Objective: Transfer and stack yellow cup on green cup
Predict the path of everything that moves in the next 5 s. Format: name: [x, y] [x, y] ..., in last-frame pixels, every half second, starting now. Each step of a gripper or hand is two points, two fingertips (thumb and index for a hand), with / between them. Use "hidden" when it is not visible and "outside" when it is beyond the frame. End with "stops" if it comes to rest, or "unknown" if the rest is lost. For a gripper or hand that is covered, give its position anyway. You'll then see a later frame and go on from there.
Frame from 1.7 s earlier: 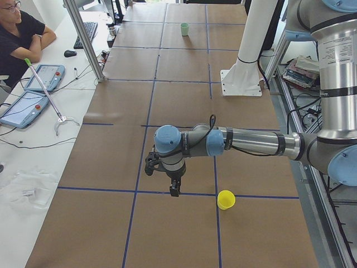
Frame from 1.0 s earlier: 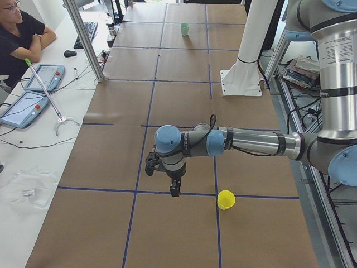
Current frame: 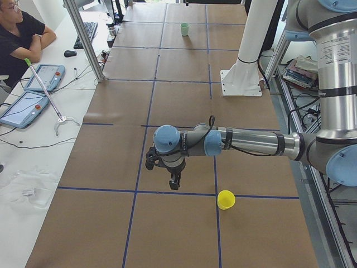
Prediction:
robot's left gripper: [178, 186]/[181, 166] [181, 174]/[180, 155] [186, 168]/[179, 153] [191, 163]/[181, 153] [200, 165]/[187, 160] [219, 166]/[203, 169] [226, 178]/[208, 184] [229, 183]/[212, 190] [228, 189]/[211, 197] [228, 190]/[212, 198] [231, 194]/[215, 202]

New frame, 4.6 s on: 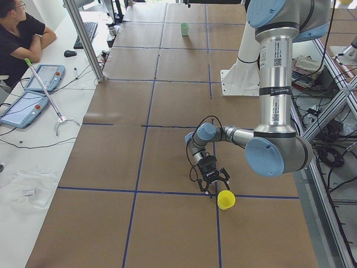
yellow cup: [226, 200] [226, 200] [226, 200] [226, 201] [227, 202] [222, 202] [210, 197] [184, 172] [158, 147] [144, 126] [142, 110]
robot's left gripper: [229, 191]/[212, 199] [231, 194]/[215, 203] [232, 198]/[217, 207] [233, 201]/[219, 210] [234, 204]/[221, 211] [234, 206]/[222, 212] [218, 208]/[203, 210] [188, 191]/[174, 187] [155, 160]/[146, 152] [141, 131]/[136, 123] [137, 116]/[137, 109]

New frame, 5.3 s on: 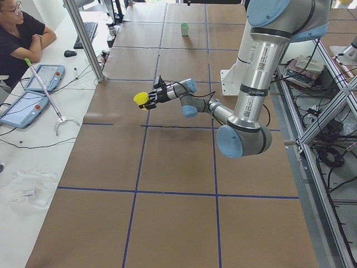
yellow cup: [142, 100] [154, 84] [164, 72] [174, 63] [177, 63] [179, 63] [181, 64] [183, 63] stops
person's hand: [33, 37]/[41, 36] [33, 37]/[41, 36] [33, 37]/[41, 36] [33, 37]/[41, 36] [33, 37]/[41, 36] [33, 37]/[41, 36] [33, 37]/[41, 36] [33, 37]/[41, 36] [33, 37]/[41, 36] [32, 31]/[38, 29] [30, 19]/[32, 16]
robot's left gripper: [140, 107]/[142, 100] [150, 91]/[155, 85] [161, 75]/[168, 69] [171, 67]/[179, 63] [173, 67]/[182, 64] [175, 69]/[183, 67] [178, 68]/[186, 66] [178, 67]/[187, 65] [179, 67]/[188, 64] stops
robot's right gripper: [189, 8]/[185, 6] [190, 9]/[185, 7] [187, 12]/[182, 10] [181, 18]/[176, 17] [180, 32]/[176, 31] [181, 42]/[179, 41] [180, 50]/[179, 48] [183, 54]/[182, 52] [183, 56]/[182, 54] [182, 60]/[181, 57] [185, 62]/[183, 59]

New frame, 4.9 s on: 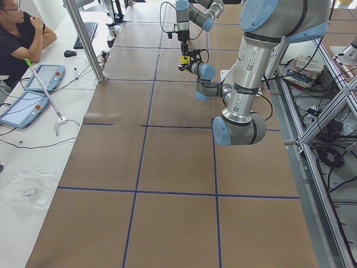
yellow cup: [185, 61] [185, 61] [183, 60] [179, 56] [174, 52] [173, 38] [175, 27] [178, 20] [180, 19] [182, 19] [184, 19]
person's hand: [30, 19]/[33, 16] [26, 16]/[26, 13] [22, 14]/[21, 10] [20, 13]/[19, 10] stops
robot's right gripper: [184, 62]/[183, 59] [184, 62]/[184, 61] [183, 61]/[183, 61] [181, 59]/[181, 59] [174, 52]/[174, 52] [173, 38]/[173, 38] [177, 26]/[177, 26] [180, 19]/[181, 18] [184, 17]/[185, 17] stops

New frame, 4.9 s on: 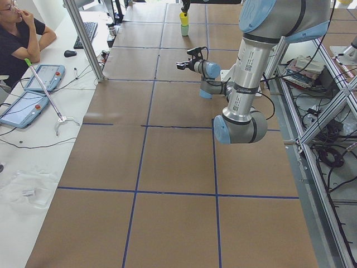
person's hand: [19, 13]/[16, 9] [24, 23]/[25, 20] [29, 32]/[34, 31] [31, 36]/[38, 36] stops
robot's left gripper: [177, 64]/[188, 60] [178, 64]/[188, 60] [178, 64]/[188, 60] [169, 72]/[179, 68] [147, 88]/[156, 82] [131, 111]/[139, 104] [119, 130]/[130, 120] [128, 163]/[137, 147] [145, 186]/[150, 166] [167, 190]/[168, 169] [175, 193]/[176, 173]
robot's right gripper: [186, 18]/[186, 18] [186, 19]/[186, 19] [185, 20]/[186, 18] [183, 18]/[187, 14] [182, 14]/[186, 9] [182, 11]/[185, 7] [183, 7]/[185, 3] [185, 7]/[185, 2] [185, 7]/[185, 3] [186, 7]/[186, 3] [188, 8]/[188, 3]

